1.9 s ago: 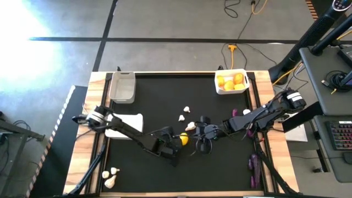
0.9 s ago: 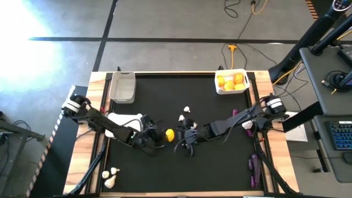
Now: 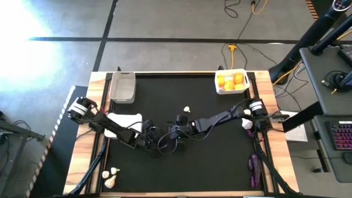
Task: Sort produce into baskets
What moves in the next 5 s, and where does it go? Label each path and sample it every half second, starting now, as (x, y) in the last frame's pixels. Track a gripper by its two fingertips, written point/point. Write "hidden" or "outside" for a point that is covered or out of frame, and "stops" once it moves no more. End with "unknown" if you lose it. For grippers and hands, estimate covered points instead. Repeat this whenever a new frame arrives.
yellow lemon: hidden hidden (193, 97) hidden hidden hidden (229, 78) stops
large garlic bulb: (191, 127) (191, 127) (191, 127) (191, 127) (191, 127) (191, 127) (191, 127) (191, 127) (181, 132) (178, 133) (176, 134)
left gripper: (169, 131)/(168, 140) (168, 129)/(165, 143) (167, 128)/(164, 145) (167, 129)/(163, 145) (167, 129)/(163, 145) (167, 129)/(163, 145) (168, 129)/(164, 146) (172, 130)/(168, 147) (176, 131)/(171, 146) (177, 131)/(173, 143) (177, 132)/(175, 138)
right gripper: (167, 130)/(167, 140) (166, 131)/(167, 140) (180, 109)/(182, 117) (211, 83)/(211, 91) (226, 74)/(226, 83) (227, 72)/(225, 85) (199, 110)/(197, 127) (190, 119)/(189, 134) (179, 128)/(180, 135) (177, 129)/(178, 138) (177, 128)/(178, 141)

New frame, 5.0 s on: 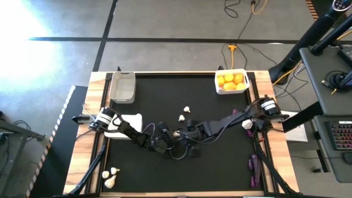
large garlic bulb: (176, 134) (170, 130) (164, 127) hidden hidden hidden hidden hidden hidden hidden hidden
left gripper: (177, 132)/(175, 138) (172, 128)/(170, 134) (166, 125)/(165, 130) (143, 122)/(141, 128) (130, 123)/(128, 129) (131, 120)/(127, 133) (131, 120)/(127, 133) (142, 121)/(137, 135) (153, 122)/(148, 137) (162, 123)/(157, 139) (166, 127)/(161, 143)
right gripper: (177, 128)/(178, 141) (180, 133)/(183, 147) (184, 138)/(188, 153) (188, 141)/(193, 156) (190, 141)/(195, 156) (189, 140)/(194, 155) (189, 140)/(194, 154) (190, 127)/(192, 140) (191, 113)/(190, 127) (191, 103)/(188, 116) (188, 104)/(186, 116)

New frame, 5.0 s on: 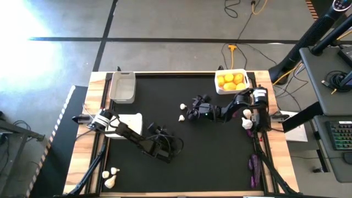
small garlic bulb: (183, 106) (174, 107) (174, 107) (173, 107) (172, 113) (172, 128) (174, 129) hidden hidden hidden hidden
small garlic bulb: (181, 118) (180, 121) (177, 127) (175, 130) (176, 131) (176, 131) stops
left gripper: (166, 127)/(161, 143) (164, 126)/(159, 142) (163, 124)/(158, 140) (164, 124)/(158, 140) (164, 125)/(158, 141) (165, 125)/(160, 140) (172, 124)/(168, 139) (173, 124)/(171, 136) (170, 126)/(169, 133) (155, 127)/(154, 132) (133, 125)/(132, 131)
right gripper: (188, 104)/(186, 116) (182, 108)/(180, 121) (182, 107)/(178, 121) (179, 100)/(174, 111) (173, 106)/(171, 118) (174, 121)/(174, 133) (184, 122)/(184, 136) (188, 122)/(187, 136) (190, 123)/(189, 137) (191, 124)/(190, 138) (192, 126)/(192, 139)

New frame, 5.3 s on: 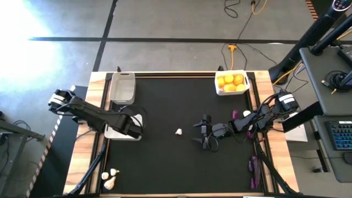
left gripper: (123, 123)/(121, 129) (127, 120)/(124, 132) (150, 120)/(146, 134) (171, 123)/(168, 137) (173, 116)/(170, 130) (179, 123)/(175, 136) (180, 128)/(178, 136) (175, 127)/(173, 133) (159, 121)/(157, 127) (141, 121)/(139, 127) (127, 124)/(125, 130)

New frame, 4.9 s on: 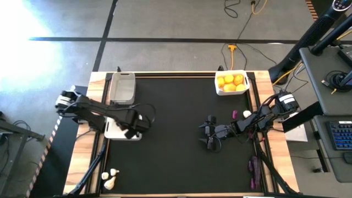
left gripper: (127, 124)/(125, 130) (126, 125)/(123, 131) (128, 120)/(124, 131) (127, 131)/(119, 141) (125, 149)/(115, 156) (122, 163)/(111, 164) (120, 170)/(110, 168) (118, 171)/(110, 168) (116, 172)/(110, 168) (118, 157)/(114, 153) (122, 138)/(118, 134)

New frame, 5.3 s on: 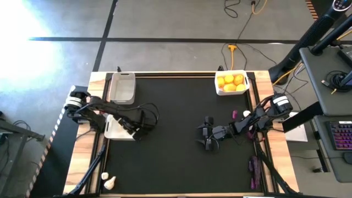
left gripper: (124, 127)/(120, 122) (127, 133)/(119, 125) (127, 163)/(115, 155) (121, 175)/(109, 168) (116, 185)/(104, 178) (114, 186)/(104, 179) (113, 186)/(105, 180) (115, 185)/(109, 180) (128, 160)/(122, 154) (132, 138)/(126, 132) (122, 133)/(115, 127)
right gripper: (196, 128)/(195, 140) (195, 129)/(195, 141) (194, 129)/(194, 141) (192, 130)/(194, 143) (190, 132)/(193, 145) (188, 134)/(191, 147) stops

